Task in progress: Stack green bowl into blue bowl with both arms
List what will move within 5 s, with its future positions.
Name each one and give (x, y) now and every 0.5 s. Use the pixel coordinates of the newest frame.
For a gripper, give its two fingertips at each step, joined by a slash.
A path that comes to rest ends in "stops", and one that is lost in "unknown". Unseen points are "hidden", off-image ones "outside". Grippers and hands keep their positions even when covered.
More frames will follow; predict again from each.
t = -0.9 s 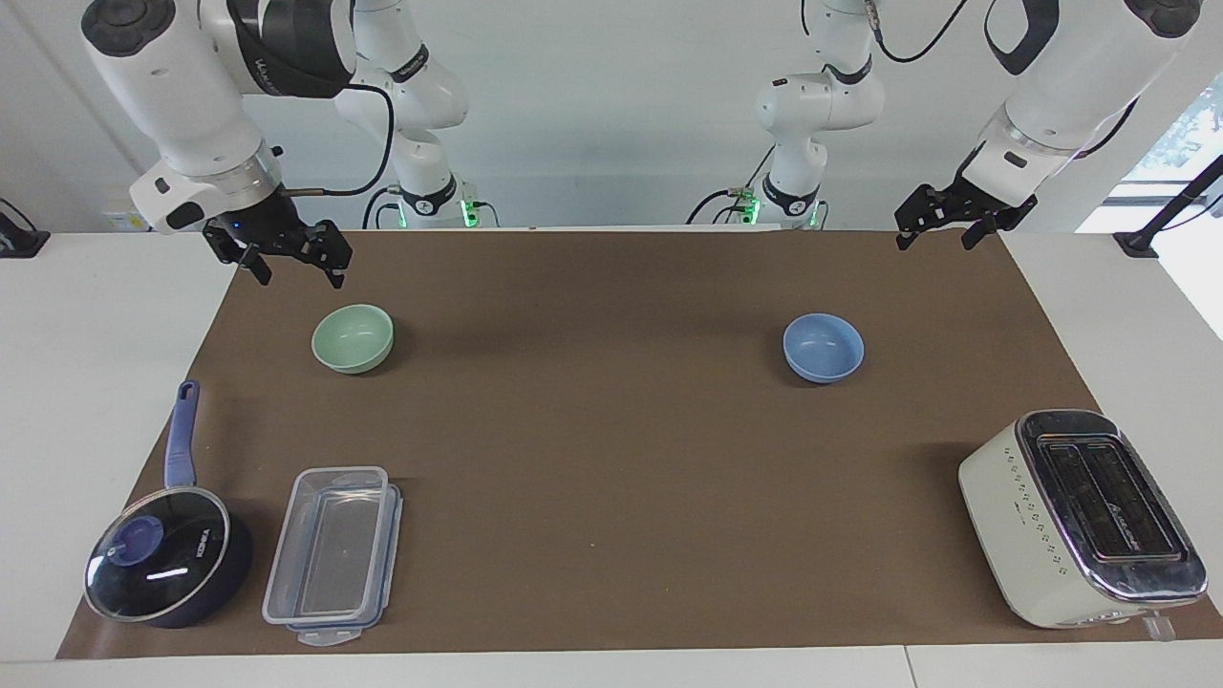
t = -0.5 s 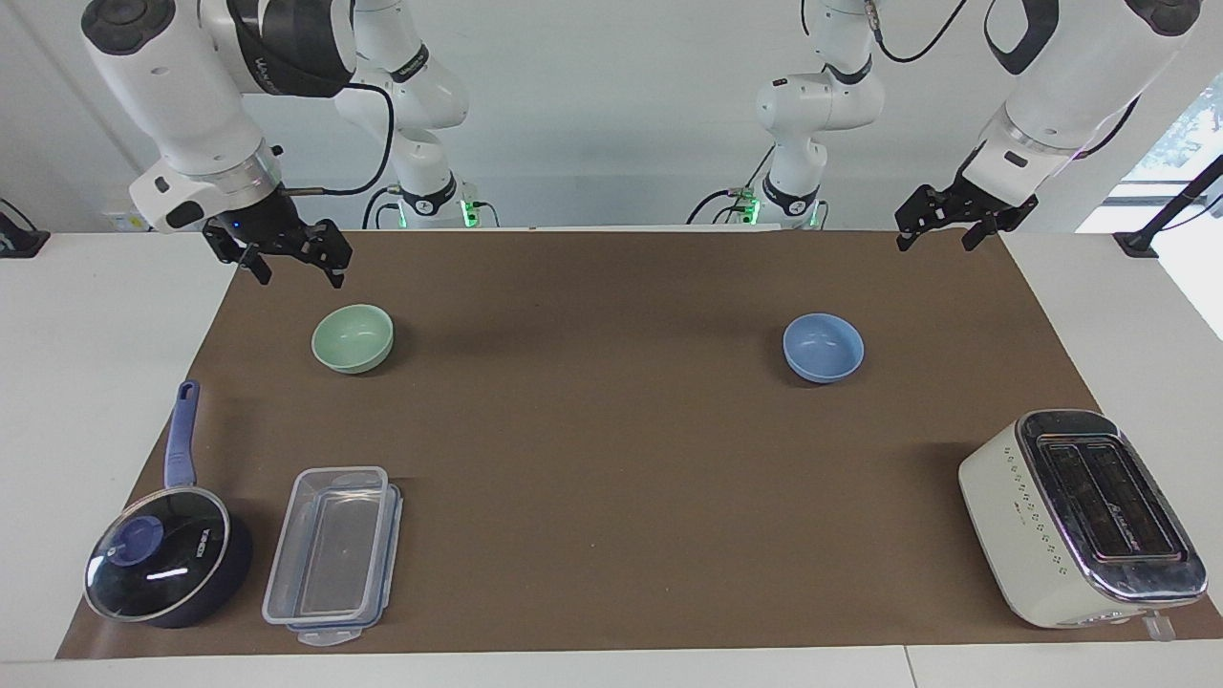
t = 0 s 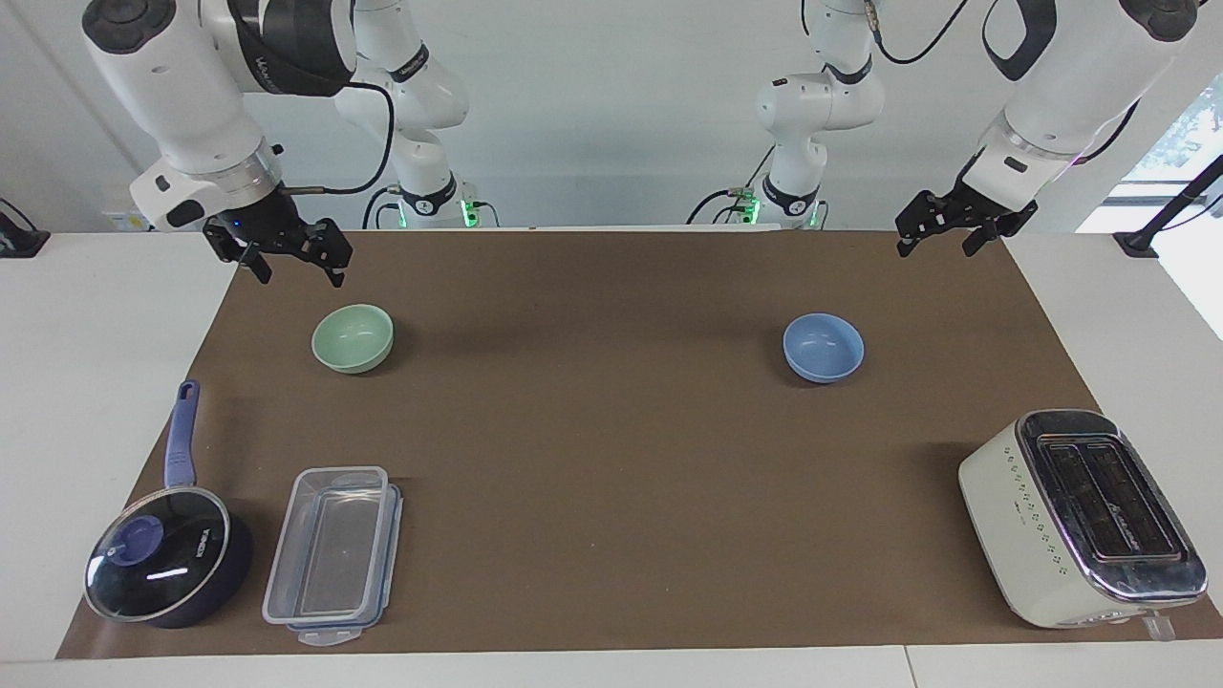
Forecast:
green bowl: (354, 338) (354, 338) (354, 338) (354, 338) (354, 338) (354, 336) (364, 331) (444, 319) (530, 318) (585, 326) (609, 330)
blue bowl: (824, 348) (824, 348) (824, 348) (824, 348) (819, 344) (769, 342) (655, 337) (613, 343) stops
robot's left gripper: (906, 251)/(967, 250) (871, 318)/(925, 316) (839, 342)/(888, 343) (834, 340)/(877, 343) (849, 342)/(852, 342) (836, 341)/(838, 341) (663, 330)/(665, 330) (643, 340)/(644, 340) (636, 344)/(670, 341) (772, 345)/(825, 340) (877, 310)/(936, 310)
robot's right gripper: (269, 278)/(337, 282) (266, 297)/(329, 302) (262, 325)/(318, 326) (287, 338)/(340, 335) (297, 342)/(335, 340) (317, 342)/(320, 342) (315, 336)/(318, 336) (399, 322)/(402, 322) (499, 327)/(502, 327) (552, 340)/(555, 339) (568, 340)/(571, 339)

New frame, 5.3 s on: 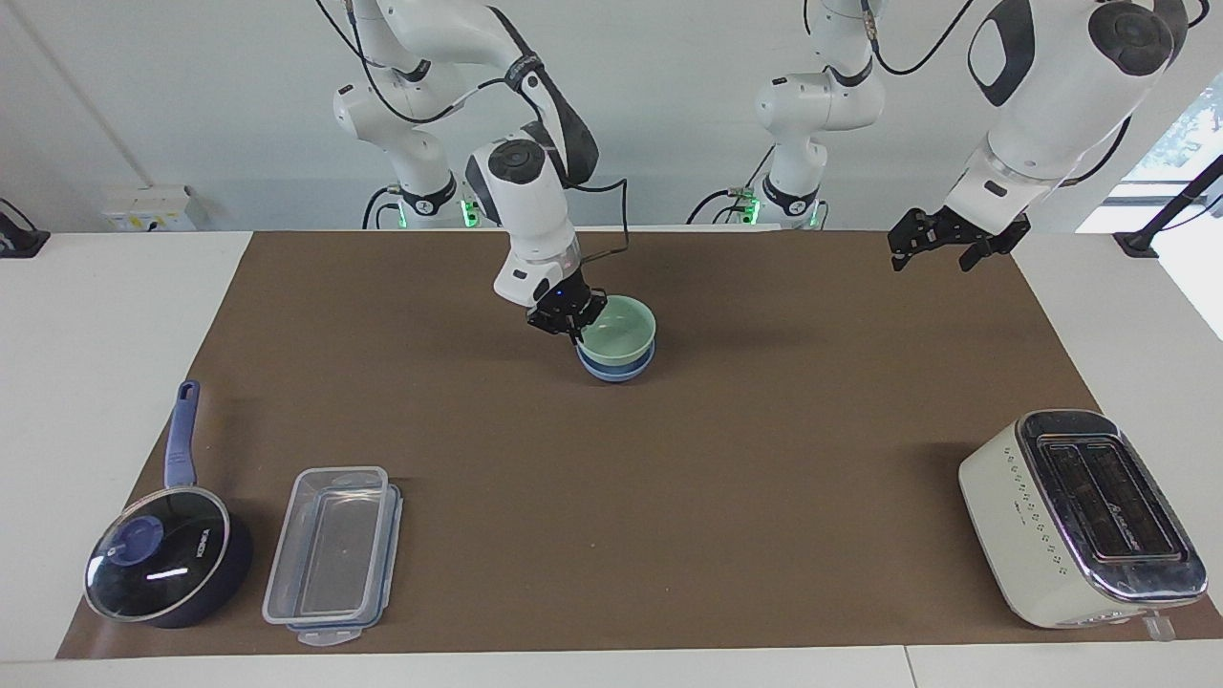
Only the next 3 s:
robot's left gripper: (900, 267)/(962, 267) (900, 265)/(964, 265) (902, 263)/(966, 263) (911, 258)/(974, 257) (910, 253)/(975, 253) (918, 242)/(983, 241) (917, 243)/(981, 241)
robot's right gripper: (576, 342)/(579, 342) (582, 345)/(585, 344) (568, 346)/(595, 339) (486, 321)/(539, 314) (382, 316)/(438, 320) (311, 304)/(373, 310) (285, 288)/(351, 295)

